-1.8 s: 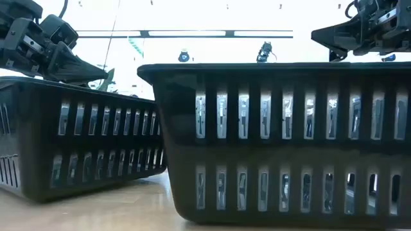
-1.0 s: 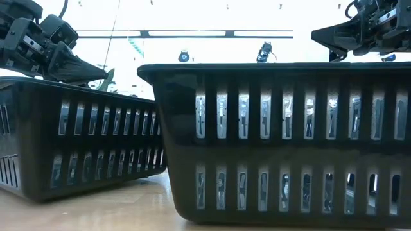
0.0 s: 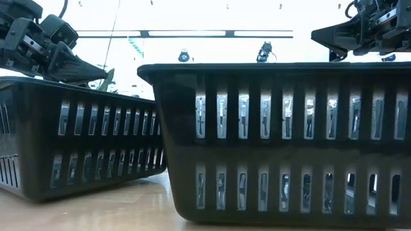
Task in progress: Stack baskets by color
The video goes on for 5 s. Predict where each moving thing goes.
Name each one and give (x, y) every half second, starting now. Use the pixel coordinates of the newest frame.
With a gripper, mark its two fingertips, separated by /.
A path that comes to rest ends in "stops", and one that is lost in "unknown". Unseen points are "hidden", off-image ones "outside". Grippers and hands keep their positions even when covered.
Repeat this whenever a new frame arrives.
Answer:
right gripper: (311, 35)/(330, 63) (311, 35)/(330, 63) (311, 35)/(330, 63) (309, 38)/(328, 64) (303, 46)/(325, 68) (297, 53)/(321, 71) (307, 72)/(301, 80) (331, 77)/(321, 87) (353, 87)/(333, 91) (362, 106)/(334, 108) (365, 129)/(334, 127)

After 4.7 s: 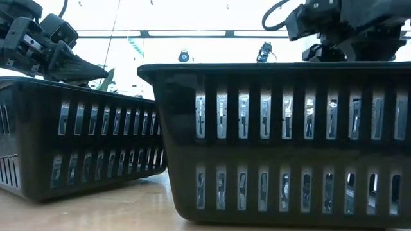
white plastic basket: hidden hidden hidden hidden hidden (337, 82) (294, 46) (252, 56) (235, 83) hidden hidden
right gripper: (366, 114)/(334, 114) (364, 139)/(334, 136) (363, 164)/(334, 157) (354, 166)/(344, 162) (356, 154)/(351, 153) (335, 87)/(331, 86) (295, 51)/(293, 50) (245, 61)/(243, 60) (224, 85)/(222, 84) (222, 108)/(220, 107) (225, 122)/(223, 121)

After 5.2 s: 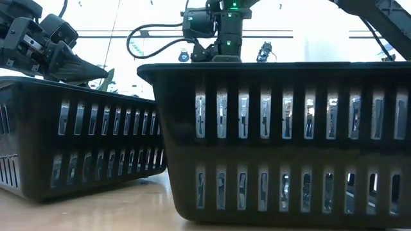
right gripper: (225, 123)/(222, 119) (207, 106)/(207, 104) (190, 90)/(193, 89) (153, 71)/(150, 66) (120, 98)/(109, 86) (141, 136)/(131, 124) (144, 111)/(132, 102) (132, 95)/(121, 87) (133, 111)/(125, 101) (135, 124)/(130, 114) (141, 130)/(137, 125)

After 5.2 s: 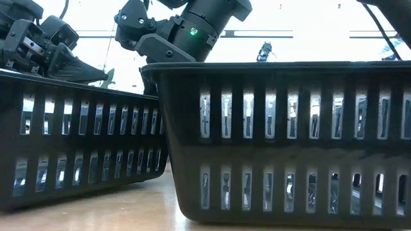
translucent grey basket: hidden hidden (175, 54) (199, 49) (216, 44) (234, 46) (247, 74) (248, 87) hidden hidden hidden
right gripper: (144, 133)/(140, 130) (164, 102)/(161, 99) (184, 70)/(181, 68) (220, 52)/(216, 51) (240, 47)/(236, 46) (256, 50)/(252, 49) (268, 73)/(263, 72) (268, 77)/(259, 76) (278, 68)/(266, 67) (291, 57)/(275, 55) (304, 46)/(285, 44)

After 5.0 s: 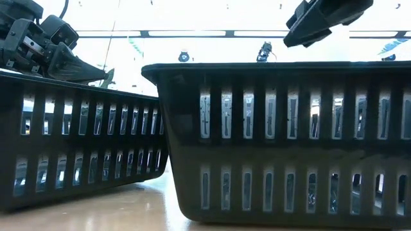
translucent grey basket: hidden hidden hidden hidden hidden hidden hidden hidden (197, 44) (232, 31) (235, 50)
left gripper: (108, 77)/(96, 92) (109, 59)/(92, 88) (117, 58)/(95, 90) (136, 83)/(110, 101) (141, 104)/(118, 114) (138, 122)/(123, 127) (138, 127)/(130, 128) (148, 100)/(146, 100) (199, 38)/(196, 37) (240, 12)/(236, 11) (240, 43)/(236, 43)
right gripper: (304, 46)/(285, 44) (316, 44)/(303, 49) (322, 43)/(313, 53) (320, 44)/(312, 55) (320, 45)/(311, 56) (320, 46)/(311, 56) (320, 46)/(311, 56) (320, 46)/(311, 56) (320, 46)/(311, 56) (319, 43)/(311, 54) (320, 41)/(312, 52)

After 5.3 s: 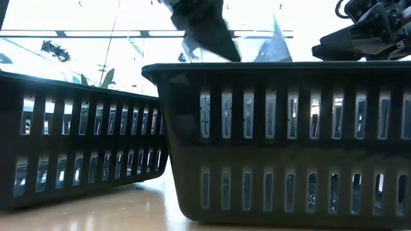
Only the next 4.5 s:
translucent grey basket: (238, 61) (228, 72) hidden hidden hidden hidden hidden hidden hidden hidden
left gripper: (240, 62)/(236, 62) (227, 74)/(218, 73) (220, 28)/(200, 26) (170, 39)/(166, 40) (108, 89)/(124, 93) (73, 119)/(85, 116) (52, 116)/(67, 114) (51, 122)/(66, 118) (58, 127)/(66, 123) (60, 123)/(65, 121)

